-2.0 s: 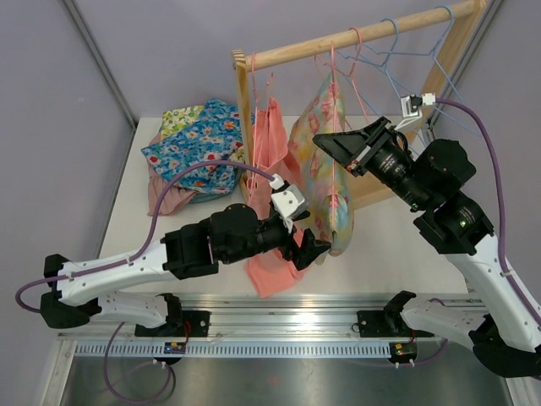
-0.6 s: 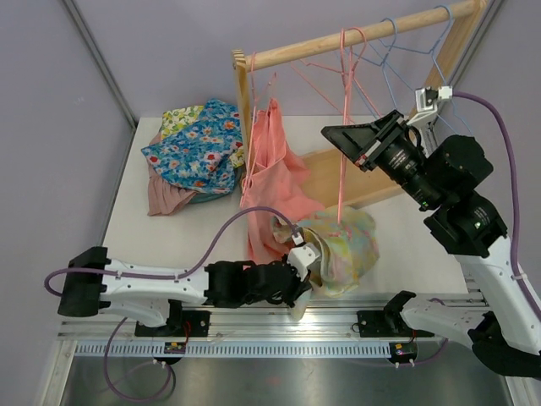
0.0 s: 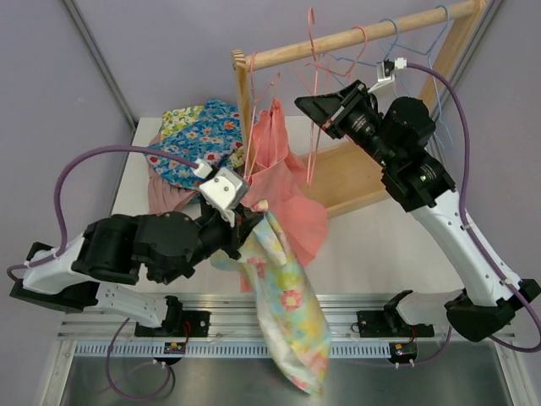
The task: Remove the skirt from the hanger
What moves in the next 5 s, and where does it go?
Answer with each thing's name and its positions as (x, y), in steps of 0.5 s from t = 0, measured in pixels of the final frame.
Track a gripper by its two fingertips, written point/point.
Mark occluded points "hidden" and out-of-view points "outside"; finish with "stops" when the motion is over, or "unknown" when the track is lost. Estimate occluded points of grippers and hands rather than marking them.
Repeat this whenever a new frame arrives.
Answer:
pastel floral skirt: (282, 296) (219, 229) (188, 224) (154, 146) (145, 118) (182, 146) (198, 159) stops
coral pink skirt: (281, 201) (280, 201) (279, 205) (279, 205) (279, 205) (279, 205) (279, 205) (279, 205) (282, 192) (287, 186) (291, 191)
pink wire hanger: (315, 97) (309, 101) (322, 118) (321, 115) (323, 114) (324, 114) (325, 114) (325, 114) (325, 116) stops
pink wire hanger: (256, 123) (255, 117) (257, 125) (259, 128) (260, 129) (260, 129) (260, 128) (260, 127) (268, 117) (278, 117) (287, 130)
robot's left gripper: (261, 213)/(261, 213) (186, 148)/(186, 148) (169, 143)/(169, 143) (123, 101)/(123, 100) (167, 48)/(167, 48) (162, 132)/(195, 129) (146, 203)/(180, 196) (152, 217)/(185, 210) (154, 217)/(187, 211) (190, 168)/(223, 171) (257, 202)/(279, 218)
robot's right gripper: (298, 101)/(298, 101) (294, 108)/(294, 108) (304, 125)/(304, 125) (313, 135)/(327, 148) (326, 177)/(343, 186) (318, 172)/(332, 168) (259, 139)/(276, 133) (235, 147)/(246, 145) (245, 141)/(245, 141) (260, 133)/(260, 133) (269, 143)/(269, 143)

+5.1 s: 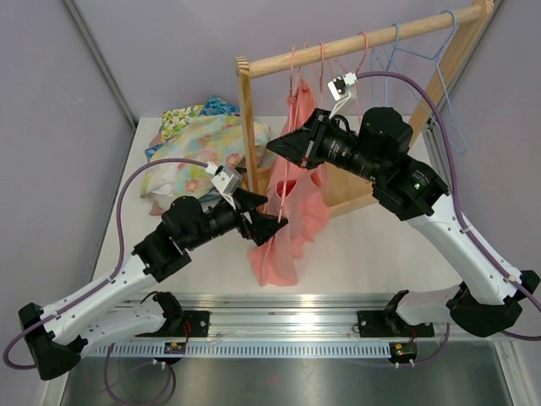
coral pink skirt: (292, 193) (295, 196) (296, 220) (291, 233) (283, 237) (276, 241) (243, 215) (199, 164) (180, 129) (210, 138) (212, 142)
pink wire hanger: (290, 134) (290, 136) (293, 139) (306, 158) (325, 186) (343, 214) (350, 244) (353, 262) (349, 269) (328, 239) (305, 174)
robot's left gripper: (268, 199)/(287, 219) (295, 216)/(296, 216) (298, 245)/(299, 246) (300, 265)/(300, 266) (289, 277)/(289, 278) (250, 227)/(250, 228) (191, 172)/(192, 172) (135, 97)/(136, 97) (142, 14)/(143, 14) (154, 111)/(183, 101) (125, 149)/(159, 134)
robot's right gripper: (270, 143)/(270, 143) (269, 146)/(269, 146) (273, 147)/(273, 147) (274, 154)/(274, 154) (284, 159)/(284, 159) (324, 224)/(324, 224) (339, 263)/(339, 263) (343, 286)/(343, 286) (335, 289)/(335, 289) (318, 261)/(318, 261) (284, 191)/(284, 191)

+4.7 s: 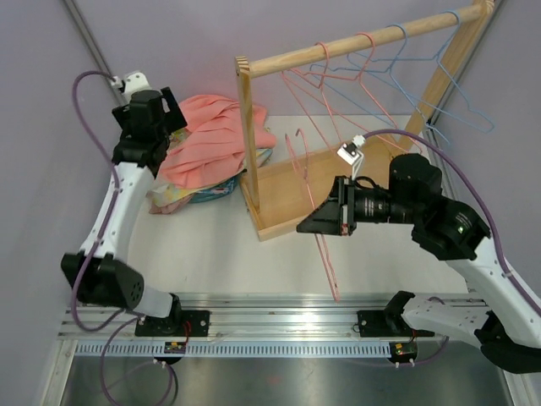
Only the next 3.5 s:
pink wire hanger: (323, 115) (324, 114) (315, 105) (308, 102) (324, 105) (324, 107) (318, 108) (314, 108)
pink wire hanger: (310, 203) (301, 153) (291, 109) (272, 103) (283, 113) (279, 112) (278, 110) (276, 108)
robot's left gripper: (141, 128)/(171, 114) (141, 181)/(173, 169) (147, 213)/(179, 203) (149, 211)/(181, 201) (150, 210)/(182, 202) (152, 210)/(184, 202) (153, 217)/(185, 211) (155, 219)/(186, 213)
robot's right gripper: (298, 227)/(298, 227) (281, 172)/(281, 172) (267, 126)/(267, 126) (253, 119)/(253, 119) (264, 134)/(279, 143) (364, 187)/(384, 187) (412, 225)/(439, 233) (409, 227)/(437, 233)

